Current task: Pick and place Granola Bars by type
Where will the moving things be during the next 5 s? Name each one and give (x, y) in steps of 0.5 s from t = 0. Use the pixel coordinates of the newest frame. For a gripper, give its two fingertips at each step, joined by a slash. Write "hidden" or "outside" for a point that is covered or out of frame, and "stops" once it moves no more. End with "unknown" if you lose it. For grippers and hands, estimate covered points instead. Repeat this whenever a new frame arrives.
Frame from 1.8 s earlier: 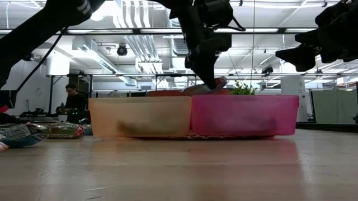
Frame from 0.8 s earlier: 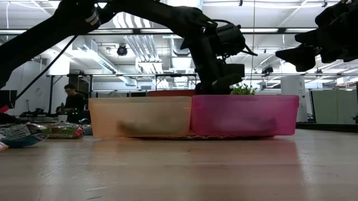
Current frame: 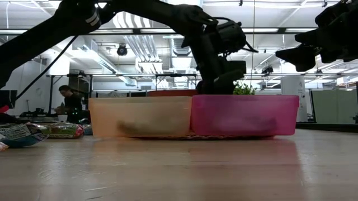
robot's left gripper: (228, 111)/(231, 111) (222, 93)/(226, 93) (212, 77)/(215, 76) (193, 65)/(193, 60) (163, 73)/(159, 69) (124, 71)/(116, 68) (103, 85)/(94, 86) (91, 106)/(83, 107) (85, 121)/(77, 124) (79, 128)/(73, 130) (81, 126)/(81, 126)

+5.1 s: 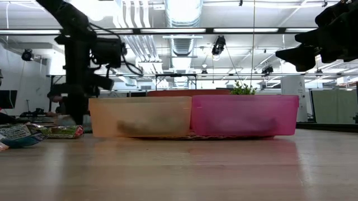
blue-grey granola bar: (77, 122) (83, 97) (100, 77) (117, 70) (154, 74) (175, 86) hidden hidden hidden hidden hidden
robot's left gripper: (86, 121)/(86, 121) (94, 95)/(94, 95) (104, 77)/(104, 77) (123, 71)/(123, 71) (157, 75)/(157, 75) (177, 86)/(177, 86) (190, 98)/(190, 98) (190, 104)/(190, 104) (189, 112)/(189, 112) (185, 117)/(188, 116) (185, 106)/(197, 102)

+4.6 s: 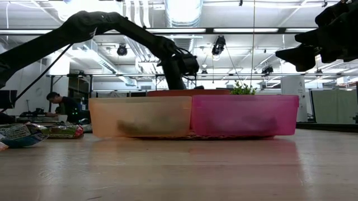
robot's left gripper: (184, 117)/(189, 115) (187, 103)/(200, 98) (191, 85)/(203, 77) (193, 62)/(201, 51) (184, 44)/(186, 31) (144, 52)/(136, 36) (99, 45)/(75, 25) (50, 46)/(6, 15) outside outside outside

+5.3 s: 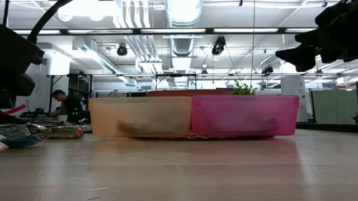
orange and white granola bar: (2, 146) (2, 146) (3, 146) (3, 143) (27, 117) (86, 56) (135, 24) (168, 38) (183, 51) (186, 64) (190, 77)
robot's left gripper: outside outside outside outside outside (70, 25)/(70, 25) (141, 30)/(142, 29) (173, 42)/(173, 41) (191, 55)/(191, 55) (190, 62)/(190, 62) (192, 78)/(192, 78)

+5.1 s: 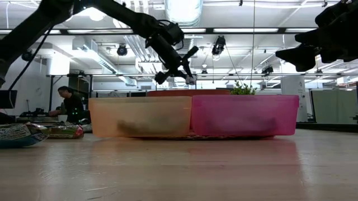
orange and white granola bar: (191, 80) (203, 88) hidden hidden hidden hidden hidden hidden hidden hidden hidden
robot's left gripper: (194, 80)/(194, 80) (205, 88)/(206, 88) (200, 102)/(200, 102) (192, 109)/(192, 109) (184, 113)/(185, 113) (184, 113)/(184, 113) (184, 113)/(188, 112) (180, 115)/(191, 111) (183, 104)/(195, 99) (186, 83)/(198, 77) (193, 93)/(204, 87)

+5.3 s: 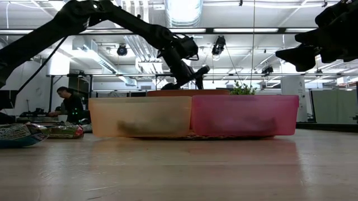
robot's left gripper: (193, 101)/(204, 96) (191, 100)/(202, 96) (185, 110)/(196, 106) (191, 89)/(201, 85) (191, 71)/(198, 66) (155, 72)/(155, 69) (100, 79)/(92, 75) (56, 85)/(37, 78) (33, 107)/outside (32, 125)/outside (26, 136)/outside

